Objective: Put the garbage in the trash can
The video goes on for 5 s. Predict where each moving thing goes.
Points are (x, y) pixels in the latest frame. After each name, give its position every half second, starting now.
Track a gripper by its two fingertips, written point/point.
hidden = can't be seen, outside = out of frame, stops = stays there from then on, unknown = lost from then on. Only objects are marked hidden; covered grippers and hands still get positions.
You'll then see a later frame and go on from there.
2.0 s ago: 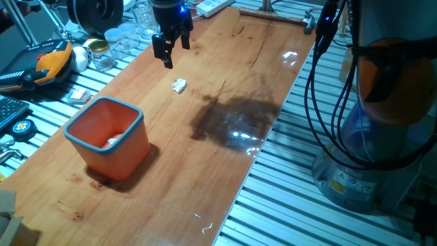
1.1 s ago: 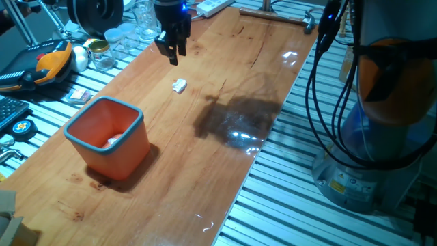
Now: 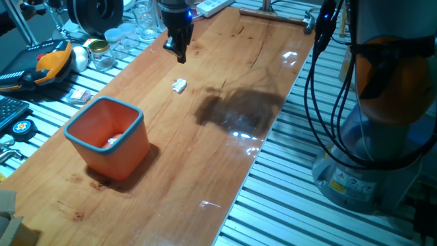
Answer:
gripper: (182, 62)/(182, 62) (185, 59)/(185, 59) (187, 59)/(187, 59) (186, 60)/(186, 60) (185, 64)/(185, 64) (185, 64)/(185, 64) (185, 64)/(185, 64) (185, 64)/(185, 64) (185, 64)/(185, 64) (183, 67)/(183, 67) (181, 71)/(181, 71)

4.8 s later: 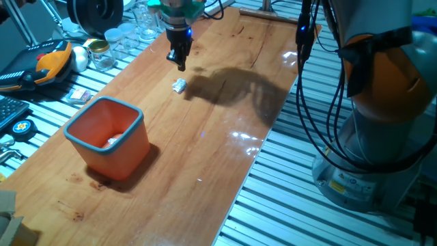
crumpled white paper: (179, 85) (179, 85) (179, 85) (179, 85) (179, 85) (179, 85) (179, 85) (178, 85) (177, 84) (176, 80) (175, 76)
gripper: (181, 70)/(181, 70) (180, 72)/(180, 72) (179, 73)/(179, 73) (178, 76)/(180, 73) (176, 79)/(183, 71) (176, 82)/(183, 74) (176, 84)/(183, 76) (178, 83)/(181, 79) (180, 81)/(180, 81) (179, 77)/(179, 76) (179, 72)/(179, 72)

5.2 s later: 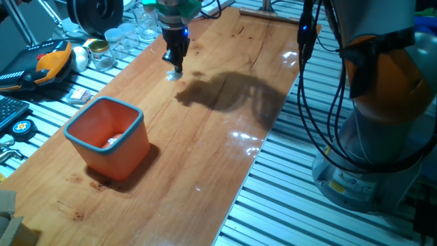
crumpled white paper: (174, 75) (172, 79) (173, 81) (173, 81) (171, 81) (159, 80) (144, 80) (133, 84) (129, 86) (127, 86) (123, 87)
gripper: (178, 71)/(178, 71) (176, 75)/(176, 75) (177, 77)/(177, 77) (177, 77)/(177, 77) (177, 77)/(177, 77) (162, 75)/(162, 75) (149, 74)/(149, 74) (137, 78)/(137, 78) (134, 80)/(134, 80) (134, 80)/(134, 80) (128, 81)/(128, 81)

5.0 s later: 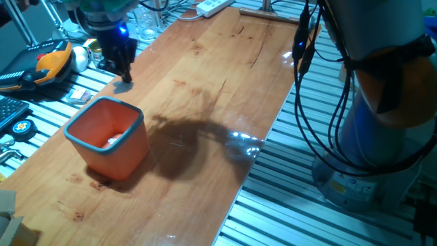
crumpled white paper: (123, 87) (115, 98) (113, 103) (120, 134) (121, 131) stops
gripper: (128, 81)/(128, 81) (120, 90)/(120, 90) (118, 97)/(118, 97) (113, 103)/(122, 94) (114, 96)/(126, 85) (125, 84)/(128, 81) (135, 75)/(135, 75) (138, 75)/(138, 75) (138, 75)/(138, 75) (140, 75)/(140, 75) (159, 73)/(159, 73)

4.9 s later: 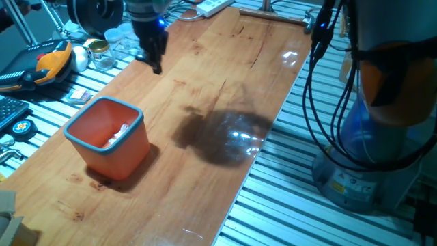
gripper: (155, 72)/(155, 72) (169, 76)/(169, 76) stops

